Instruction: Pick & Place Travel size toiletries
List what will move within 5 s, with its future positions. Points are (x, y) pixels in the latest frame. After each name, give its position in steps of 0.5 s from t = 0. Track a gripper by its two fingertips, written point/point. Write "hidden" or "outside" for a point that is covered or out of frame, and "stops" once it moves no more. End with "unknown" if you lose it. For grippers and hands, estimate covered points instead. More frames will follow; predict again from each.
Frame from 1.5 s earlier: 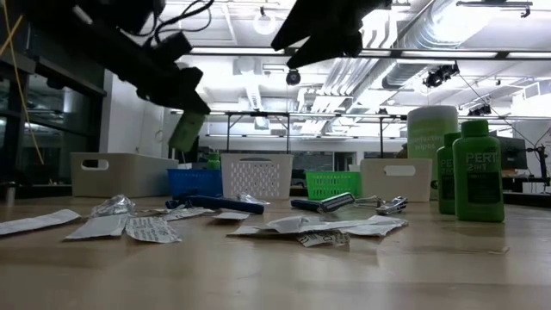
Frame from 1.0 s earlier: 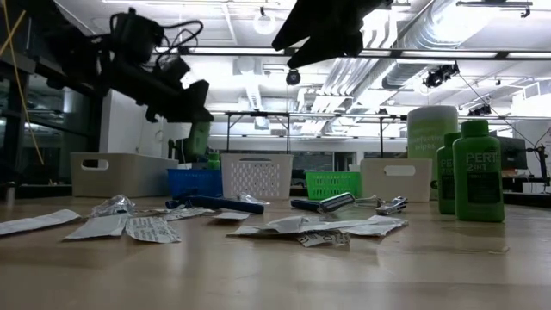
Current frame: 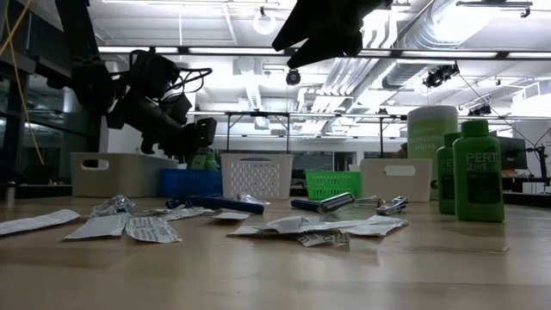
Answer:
robot's left gripper: (201, 153)/(208, 152) (204, 156)/(213, 155) (205, 154)/(219, 150) (206, 139)/(218, 132) (214, 104)/(219, 95) (212, 90)/(214, 80) stops
robot's right gripper: (275, 49)/(290, 65) (275, 49)/(290, 65) (276, 50)/(291, 66) (283, 56)/(298, 70) (318, 48)/(328, 63) (380, 57)/(388, 65) (442, 106)/(447, 112) (450, 117)/(468, 118) (501, 148)/(518, 147) (477, 178)/(489, 180) (449, 187)/(459, 186)

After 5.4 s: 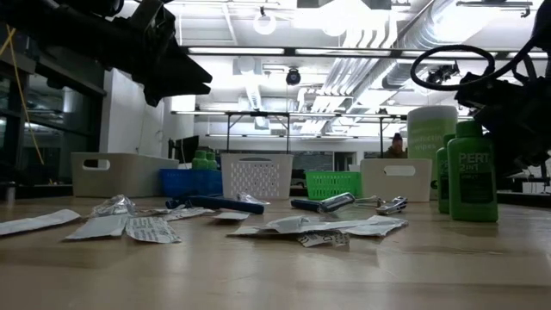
green shampoo bottle: (454, 175) (441, 139) (398, 93) (314, 77) (265, 80) (244, 79) (230, 83) (230, 87) (217, 94) (204, 100) (187, 125)
robot's left gripper: (210, 90)/(212, 79) (210, 90)/(212, 79) (210, 89)/(212, 79) (232, 62)/(230, 45) (257, 74)/(255, 50) (258, 73)/(254, 47) (258, 79)/(255, 55) (256, 73)/(255, 63) (251, 84)/(251, 77) (219, 89)/(224, 89) (196, 114)/(201, 114)
robot's right gripper: (443, 187)/(450, 186) (450, 183)/(452, 182) (385, 89)/(386, 93) (300, 93)/(301, 98) (246, 89)/(248, 94) (235, 91)/(238, 96) (219, 86)/(222, 91) (221, 91)/(224, 95) (238, 74)/(249, 93) (268, 51)/(281, 69) (268, 50)/(281, 67)

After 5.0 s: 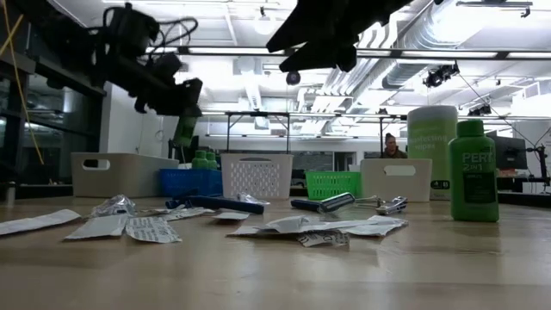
green shampoo bottle: (187, 125) (192, 149) (196, 166) (197, 170) stops
green shampoo bottle: (473, 173) (473, 173) (473, 173) (473, 173) (473, 173) (473, 173) (473, 173) (473, 173) (473, 173) (473, 173) (459, 165)
robot's left gripper: (196, 114)/(201, 114) (199, 140)/(205, 139) (204, 153)/(213, 151) (206, 153)/(216, 151) (203, 125)/(212, 120) (194, 102)/(200, 97) (180, 84)/(182, 75) (164, 65)/(163, 53) (161, 76)/(159, 65) stops
robot's right gripper: (268, 50)/(281, 67) (266, 45)/(278, 63) (266, 45)/(278, 63) (266, 44)/(279, 64) (287, 38)/(299, 56) (354, 36)/(364, 50) (469, 37)/(469, 58) (538, 119)/(529, 134) (518, 184)/(511, 188) (472, 194)/(467, 196) (460, 212)/(457, 213)

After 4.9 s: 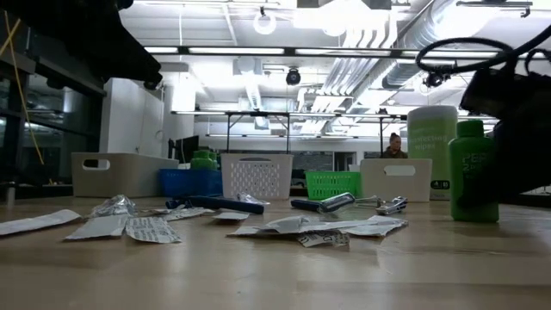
green shampoo bottle: (474, 173) (400, 135) (327, 97) (259, 70) (212, 85) (202, 93) (200, 97) (195, 95) (196, 97) (198, 106) (186, 119)
robot's left gripper: (162, 77)/(161, 67) (162, 78)/(160, 68) (169, 75)/(168, 65) (215, 70)/(214, 51) (220, 81)/(213, 62) (215, 89)/(207, 69) (218, 83)/(210, 62) (215, 78)/(211, 66) (214, 74)/(211, 65) (215, 88)/(217, 85) (194, 110)/(200, 111)
robot's right gripper: (457, 207)/(454, 208) (458, 205)/(456, 207) (337, 107)/(337, 113) (218, 98)/(221, 103) (178, 110)/(182, 115) (199, 138)/(204, 141) (176, 119)/(181, 123) (174, 120)/(179, 124) (176, 119)/(184, 126) (216, 90)/(236, 108) (230, 74)/(250, 89)

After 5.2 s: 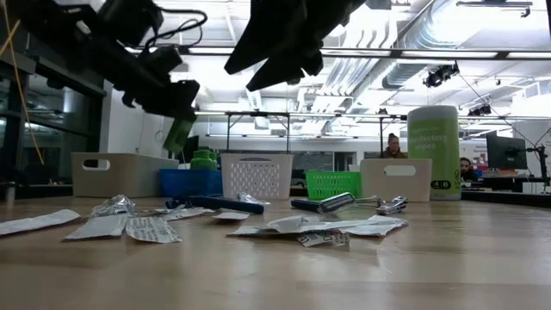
green shampoo bottle: (181, 128) (176, 137) (180, 150) (185, 162) (188, 167) (191, 170) stops
robot's left gripper: (189, 117)/(195, 118) (181, 122)/(186, 121) (188, 136)/(194, 136) (188, 150)/(196, 150) (190, 156)/(200, 154) (191, 150)/(200, 148) (191, 128)/(199, 123) (186, 98)/(192, 91) (175, 77)/(177, 68) (162, 72)/(159, 62) (155, 72)/(153, 62)
robot's right gripper: (230, 72)/(250, 88) (228, 70)/(249, 87) (224, 66)/(246, 83) (225, 66)/(246, 83) (225, 66)/(246, 83) (224, 66)/(246, 84) (224, 65)/(247, 84) (224, 65)/(248, 87) (224, 64)/(250, 89) (214, 102)/(243, 119) (201, 113)/(233, 128)

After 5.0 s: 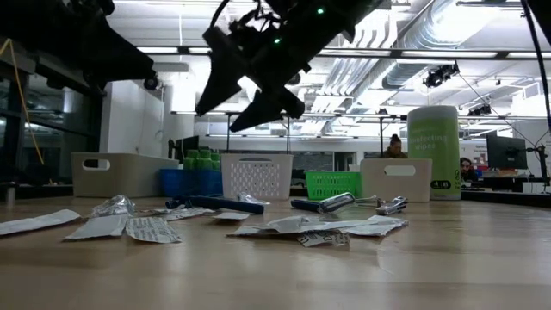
dark blue razor: (322, 204) (322, 204) (322, 204) (322, 204) (321, 204) (320, 205) (319, 205) (318, 205) (317, 206) (318, 206) (323, 174)
robot's right gripper: (201, 113)/(233, 128) (194, 153)/(227, 159) (187, 167)/(213, 175) (233, 181)/(257, 180) (312, 189)/(333, 178) (321, 202)/(342, 191) (318, 190)/(340, 182) (321, 209)/(344, 200) (332, 226)/(345, 222) (338, 229)/(341, 227) (333, 185)/(335, 185)

